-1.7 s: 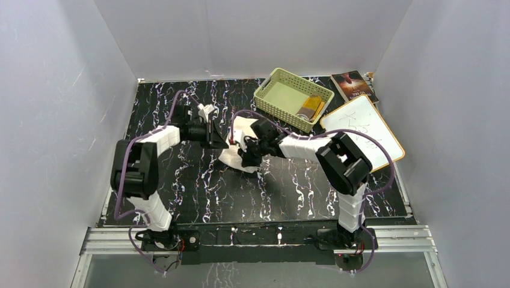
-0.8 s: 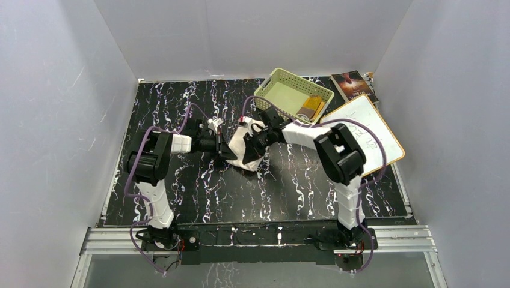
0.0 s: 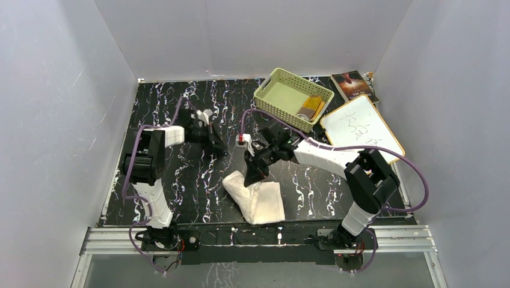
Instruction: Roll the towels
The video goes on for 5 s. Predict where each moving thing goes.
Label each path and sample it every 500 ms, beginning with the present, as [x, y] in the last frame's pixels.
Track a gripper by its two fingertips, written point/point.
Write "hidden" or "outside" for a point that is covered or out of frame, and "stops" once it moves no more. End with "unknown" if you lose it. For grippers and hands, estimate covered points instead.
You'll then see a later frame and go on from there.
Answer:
white towel: [256, 199] [249, 184] [241, 169] [235, 155] [232, 127] [230, 91] [239, 147] [240, 162] stops
robot's left gripper: [227, 148]/[227, 148] [187, 88]/[187, 88] [187, 101]/[187, 101] [212, 123]/[215, 122] [219, 129]/[228, 132] [181, 73]/[192, 72] [191, 121]/[202, 119] [209, 144]/[221, 142] [214, 146]/[224, 144] [217, 143]/[227, 140] [217, 126]/[227, 124]
robot's right gripper: [244, 183]/[244, 182] [228, 117]/[229, 116] [224, 146]/[224, 145] [241, 138]/[241, 136] [244, 131]/[244, 129] [232, 73]/[233, 71] [242, 165]/[243, 164] [238, 187]/[238, 186] [237, 186]/[238, 185] [239, 181]/[240, 181] [242, 163]/[254, 144]

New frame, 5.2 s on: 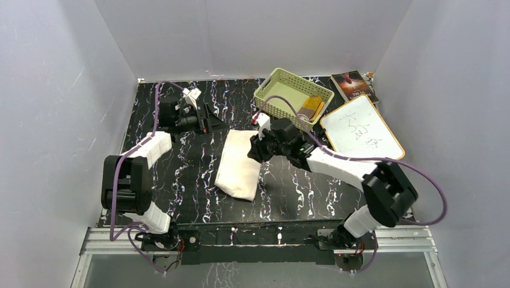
robot's left gripper: [221, 128]/[230, 126] [236, 171]/[237, 170] [228, 186]/[229, 186] [227, 189]/[227, 189] [223, 161]/[226, 159] [205, 161]/[218, 153] [204, 159]/[217, 152] [209, 157]/[219, 152] [223, 169]/[224, 168] [228, 176]/[229, 176] [226, 177]/[227, 177]
robot's right gripper: [247, 155]/[252, 151] [242, 179]/[243, 178] [246, 193]/[247, 192] [245, 186]/[250, 179] [246, 204]/[246, 191] [241, 198]/[240, 192] [236, 187]/[237, 185] [234, 190]/[234, 190] [235, 185]/[236, 185] [235, 185]/[236, 185] [234, 178]/[245, 169]

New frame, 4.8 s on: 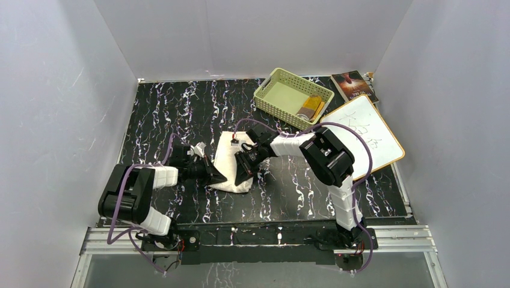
white towel: [233, 162] [234, 161] [235, 159] [235, 158] [235, 159] [234, 159] [234, 157] [234, 155] [232, 151] [229, 151] [227, 154]
robot's left gripper: [226, 179]/[226, 179] [227, 177]/[227, 177] [228, 177]/[228, 177] [228, 177]/[229, 176] [198, 134]/[200, 132] [219, 156]/[220, 155] [223, 164]/[224, 164] [224, 163]/[224, 163] [223, 163]/[224, 162] [223, 159]/[224, 159] [209, 138]/[211, 137]
robot's right gripper: [236, 184]/[237, 183] [225, 186]/[232, 163] [233, 198]/[232, 179] [232, 187]/[232, 180] [233, 185]/[234, 182] [236, 171]/[237, 171] [233, 167]/[237, 168] [227, 172]/[231, 159] [236, 179]/[237, 169] [236, 167]/[237, 165] [232, 180]/[233, 179]

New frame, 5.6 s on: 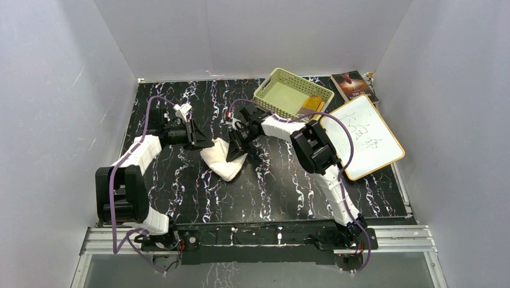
white towel: [223, 159] hidden hidden [226, 150] [227, 149] hidden hidden [248, 143] [250, 144] [255, 142] [263, 141]
robot's left gripper: [212, 144]/[214, 143] [217, 154]/[219, 152] [215, 156]/[216, 154] [215, 155]/[217, 154] [216, 155]/[218, 153] [199, 132]/[205, 129] [215, 142]/[221, 138] [235, 142]/[240, 139] [238, 138]/[244, 135] [249, 139]/[256, 138] [261, 139]/[262, 139]
robot's right gripper: [226, 161]/[227, 161] [226, 158]/[228, 158] [223, 156]/[231, 146] [223, 171]/[227, 156] [223, 164]/[224, 162] [237, 152]/[238, 151] [242, 141]/[243, 142] [250, 141]/[250, 142] [257, 146]/[258, 147] [260, 146]/[260, 147] [256, 142]/[270, 143]

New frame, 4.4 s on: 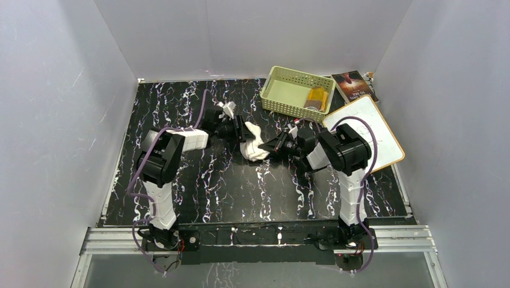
white towel: [253, 142] [262, 141] [265, 141] [265, 141] [269, 130] [274, 112] [280, 93] [289, 86] [297, 89] stops
robot's left gripper: [248, 140]/[255, 137] [260, 139]/[261, 139] [261, 139]/[263, 139] [261, 139]/[262, 139] [260, 139]/[264, 140] [255, 143]/[264, 144] [223, 113]/[236, 112] [225, 119]/[237, 118] [226, 123]/[238, 121] stops
robot's right gripper: [259, 147]/[259, 148] [256, 142]/[268, 143] [262, 137]/[281, 135] [262, 132]/[279, 131] [259, 130]/[272, 132] [261, 134]/[263, 135] [269, 101]/[271, 101] [301, 55]/[304, 56] [301, 81]/[303, 83] [304, 88]/[306, 90] [309, 83]/[311, 85]

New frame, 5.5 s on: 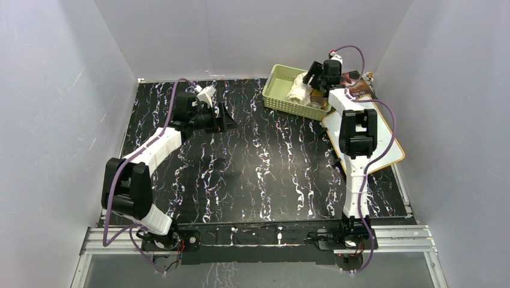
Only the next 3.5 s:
robot's left gripper: [227, 128]/[239, 126] [227, 128]/[240, 126] [228, 129]/[240, 127] [228, 132]/[240, 130] [228, 132]/[240, 130] [228, 132]/[240, 130] [228, 133]/[240, 131] [214, 103]/[231, 102]
robot's right gripper: [306, 78]/[318, 84] [303, 61]/[304, 61] [287, 91]/[288, 92] [291, 103]/[292, 103] [290, 78]/[291, 79] [301, 80]/[302, 80] [303, 85]/[304, 86] [308, 60]/[324, 65]

